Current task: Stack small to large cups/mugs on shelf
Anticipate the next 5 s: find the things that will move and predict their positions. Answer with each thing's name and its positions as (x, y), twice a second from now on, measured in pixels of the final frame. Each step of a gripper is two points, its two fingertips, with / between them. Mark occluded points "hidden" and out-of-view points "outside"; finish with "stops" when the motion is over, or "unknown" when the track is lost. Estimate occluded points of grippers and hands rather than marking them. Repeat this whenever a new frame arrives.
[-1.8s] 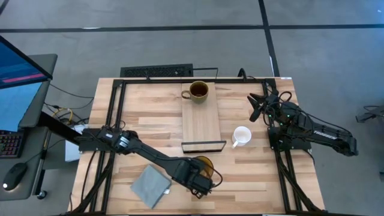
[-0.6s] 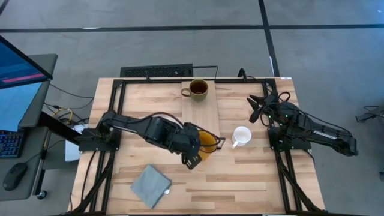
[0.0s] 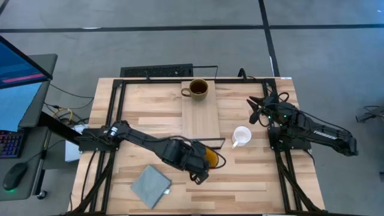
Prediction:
amber glass mug: (207, 158) (207, 161) (207, 167) (201, 165) (198, 135) (200, 114) (206, 111) (208, 113) (209, 114) stops
robot's left gripper: (195, 161)/(197, 165) (198, 166)/(201, 169) (196, 173)/(199, 176) (190, 172)/(192, 175) (183, 145)/(185, 148) (185, 117)/(188, 120) (194, 116)/(196, 119) (199, 114)/(202, 117) (200, 115)/(202, 118) (198, 116)/(200, 119) (196, 114)/(198, 117)

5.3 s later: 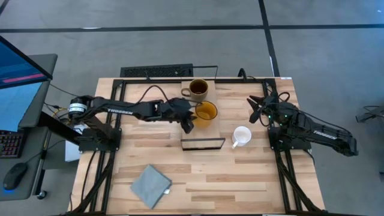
amber glass mug: (205, 114) (203, 114) (200, 110) stops
robot's left gripper: (195, 113)/(196, 116) (193, 114)/(195, 116) (190, 111)/(191, 113) (190, 114)/(190, 117) (187, 111)/(187, 114) (186, 111)/(186, 114) (186, 111)/(186, 114) (186, 111)/(186, 114) (186, 111)/(186, 115) (189, 110)/(189, 114) (189, 110)/(189, 114)

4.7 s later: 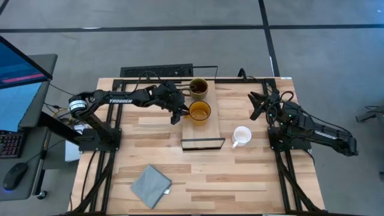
robot's left gripper: (189, 109)/(189, 113) (189, 110)/(189, 113) (189, 109)/(189, 112) (189, 110)/(190, 115) (187, 110)/(188, 118) (178, 95)/(180, 104) (171, 99)/(173, 109) (171, 111)/(171, 120) (170, 110)/(172, 120) (170, 109)/(172, 119) (169, 113)/(171, 122)
robot's right gripper: (248, 95)/(251, 92) (248, 95)/(251, 92) (248, 95)/(251, 92) (248, 95)/(251, 92) (248, 95)/(251, 92) (248, 95)/(251, 92) (248, 95)/(251, 92) (248, 96)/(250, 93) (248, 100)/(250, 95) (253, 107)/(255, 102) (247, 121)/(249, 118)

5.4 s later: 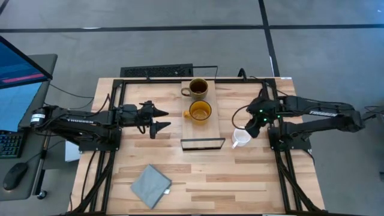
small white mug: (241, 136) (241, 136) (241, 136) (241, 137) (241, 137) (241, 137) (234, 128) (226, 120) (218, 126) (210, 131) (205, 134)
robot's left gripper: (169, 114)/(171, 123) (168, 115)/(171, 124) (168, 116)/(170, 125) (168, 116)/(170, 125) (168, 116)/(170, 125) (168, 116)/(170, 125) (167, 116)/(169, 125) (165, 118)/(167, 128) (165, 120)/(167, 129) (163, 124)/(164, 133) (162, 124)/(163, 133)
robot's right gripper: (245, 128)/(247, 125) (246, 130)/(248, 126) (245, 131)/(247, 128) (246, 130)/(246, 130) (246, 130)/(246, 130) (246, 131)/(246, 131) (240, 116)/(240, 116) (236, 116)/(236, 116) (222, 121)/(222, 121) (216, 128)/(216, 128) (215, 131)/(215, 131)

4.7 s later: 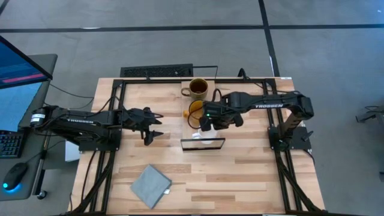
small white mug: (207, 133) (203, 135) (201, 136) stops
robot's right gripper: (216, 129)/(216, 129) (212, 131)/(212, 131) (209, 132)/(209, 132) (209, 131)/(209, 131) (209, 132)/(209, 132) (208, 132)/(210, 132) stops

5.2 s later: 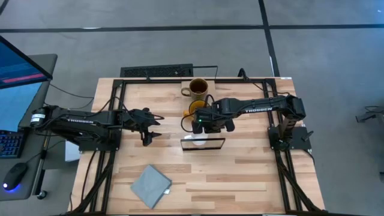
robot's right gripper: (207, 132)/(209, 132) (208, 133)/(210, 132) (208, 133)/(210, 133) (208, 133)/(210, 134) (208, 133)/(210, 134) (207, 133)/(209, 134) (202, 132)/(210, 134) (202, 131)/(212, 133) (207, 131)/(217, 133) (206, 131)/(215, 132) (207, 114)/(217, 113)

